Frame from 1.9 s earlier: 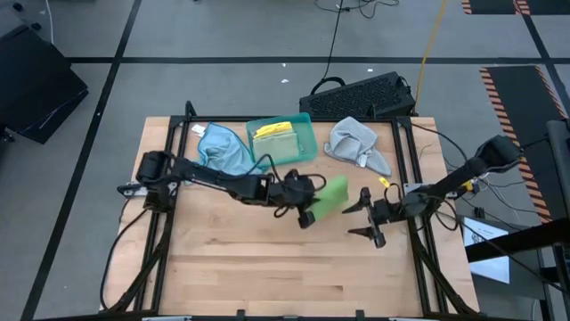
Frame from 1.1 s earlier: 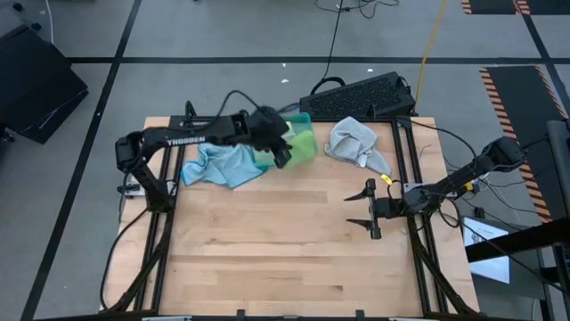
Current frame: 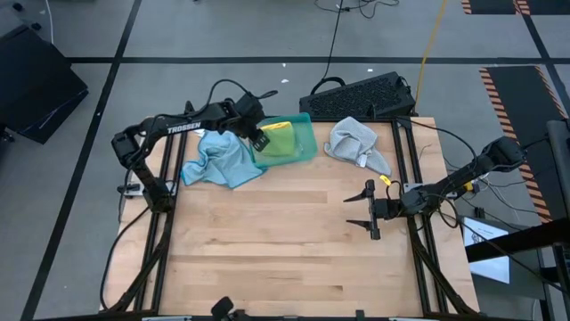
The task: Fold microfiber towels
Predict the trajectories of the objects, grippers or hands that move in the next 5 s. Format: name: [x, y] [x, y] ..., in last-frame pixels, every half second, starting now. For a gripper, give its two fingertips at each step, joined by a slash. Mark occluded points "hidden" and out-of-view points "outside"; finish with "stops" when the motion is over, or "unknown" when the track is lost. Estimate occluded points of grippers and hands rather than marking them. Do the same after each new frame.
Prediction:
robot's left gripper: [256, 131]/[261, 137] [261, 116]/[269, 125] [287, 140]/[289, 145] [277, 129]/[277, 130] [284, 139]/[284, 140] [278, 134]/[278, 134] [280, 130]/[280, 130] [282, 129]/[282, 129] [274, 128]/[274, 128] [274, 145]/[274, 145] [273, 162]/[273, 163]
robot's right gripper: [345, 220]/[344, 202] [345, 220]/[343, 202] [345, 221]/[343, 203] [341, 204]/[342, 187] [339, 182]/[345, 166] [339, 176]/[345, 161] [339, 175]/[345, 160] [339, 174]/[345, 160] [344, 159]/[354, 148] [339, 149]/[350, 140] [341, 156]/[351, 148]

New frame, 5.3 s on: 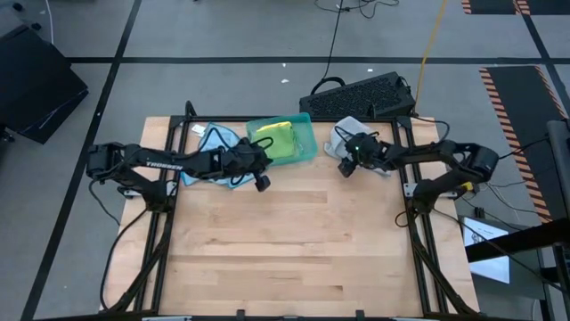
gray microfiber towel: [355, 145] [340, 165] [329, 178] [326, 179] [323, 180] [320, 182] [319, 186] [316, 190] [312, 195] [310, 198] [310, 203]
robot's left gripper: [272, 161]/[272, 161] [276, 172]/[276, 173] [280, 184]/[280, 184] [287, 198]/[287, 207] [292, 202]/[292, 218] [295, 199]/[296, 221] [294, 203]/[295, 221] [291, 213]/[291, 229] [296, 218]/[296, 237] [301, 209]/[303, 222] [300, 213]/[301, 214]
robot's right gripper: [343, 159]/[352, 151] [339, 168]/[339, 168] [328, 190]/[329, 189] [321, 186]/[322, 185] [321, 178]/[322, 177] [321, 177]/[322, 175] [321, 180]/[322, 178] [316, 186]/[317, 184] [309, 192]/[310, 191] stops

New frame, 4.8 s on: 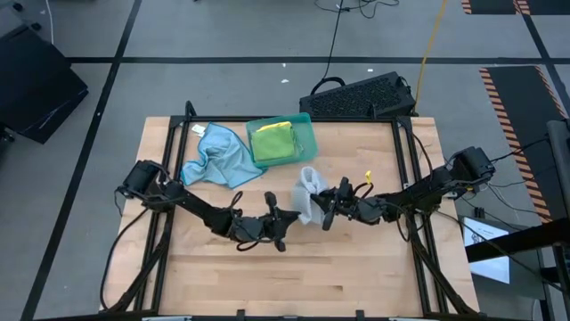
gray microfiber towel: [310, 196] [311, 213] [309, 219] [308, 221] [308, 221] [308, 221] [309, 221] [306, 221] [314, 220] [322, 219] [329, 217]
robot's left gripper: [301, 214]/[302, 215] [295, 209]/[295, 210] [291, 214]/[291, 214] [290, 213]/[290, 213] [288, 218]/[288, 218] [291, 213]/[291, 213] [295, 210]/[295, 211] [295, 213]/[295, 214] [294, 216]/[295, 226] [305, 219]/[306, 235] [290, 178]/[296, 193]
robot's right gripper: [309, 194]/[310, 192] [311, 206]/[315, 197] [313, 225]/[318, 208] [301, 247]/[305, 227] [345, 228]/[353, 211] [313, 244]/[318, 224] [290, 228]/[298, 213] [294, 215]/[295, 213] [305, 210]/[305, 209] [323, 193]/[323, 193] [326, 196]/[326, 196]

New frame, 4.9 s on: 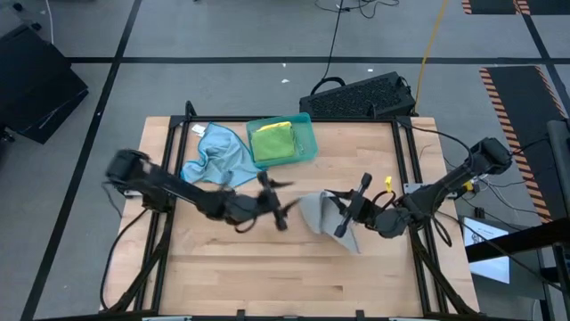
robot's left gripper: [296, 185]/[302, 200] [296, 214]/[296, 226] [318, 223]/[321, 240] [306, 192]/[318, 207] [302, 209]/[303, 211] [297, 240]/[297, 240] [290, 234]/[290, 236] [296, 232]/[300, 248] [311, 235]/[316, 250] [300, 206]/[307, 218] [264, 198]/[266, 206]
robot's right gripper: [325, 191]/[325, 191] [328, 193]/[328, 193] [327, 183]/[327, 183] [327, 184]/[327, 184] [330, 193]/[330, 193] [326, 221]/[326, 220] [325, 226]/[325, 226] [323, 223]/[323, 223] [321, 215]/[321, 215] stops

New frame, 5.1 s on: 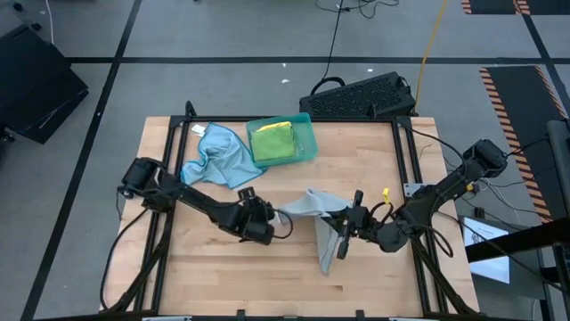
gray microfiber towel: [322, 221] [323, 221] [323, 222] [323, 222] [319, 225] [306, 229] [281, 240] [281, 250] [287, 217] stops
robot's left gripper: [263, 203]/[266, 212] [270, 219]/[277, 231] [282, 213]/[292, 226] [283, 212]/[286, 216] [282, 216]/[282, 216] [272, 217]/[272, 217] [233, 259]/[233, 260] [228, 221]/[228, 222] [244, 187]/[244, 187] [248, 184]/[248, 185] [245, 178]/[245, 178]
robot's right gripper: [320, 214]/[320, 213] [320, 214]/[320, 214] [321, 214]/[321, 213] [321, 214]/[321, 213] [321, 219]/[321, 219] [322, 219]/[323, 218] [325, 223]/[325, 222] [335, 231]/[335, 230] [332, 195]/[333, 194] [332, 185]/[332, 184] [336, 184]/[336, 183]

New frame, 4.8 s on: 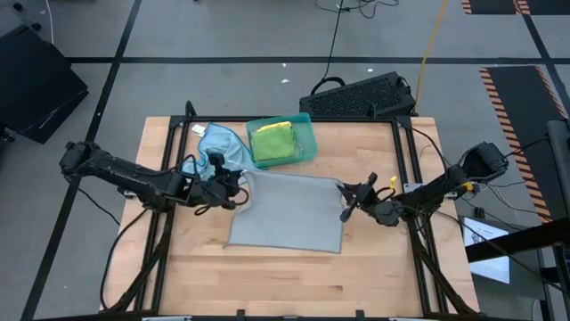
robot's left gripper: [243, 171]/[243, 172] [245, 183]/[245, 183] [245, 181]/[245, 181] [245, 184]/[245, 184] [246, 183]/[246, 183] [246, 183]/[246, 184] [240, 178]/[240, 180] [236, 166]/[236, 175] [231, 172]/[235, 183] [231, 178]/[237, 183] [237, 181]/[242, 187]
robot's right gripper: [336, 183]/[336, 183] [333, 188]/[336, 184] [333, 188]/[340, 180] [323, 170]/[331, 166] [318, 166]/[325, 161] [315, 168]/[319, 164] [315, 165]/[315, 165] [321, 165]/[321, 165] stops

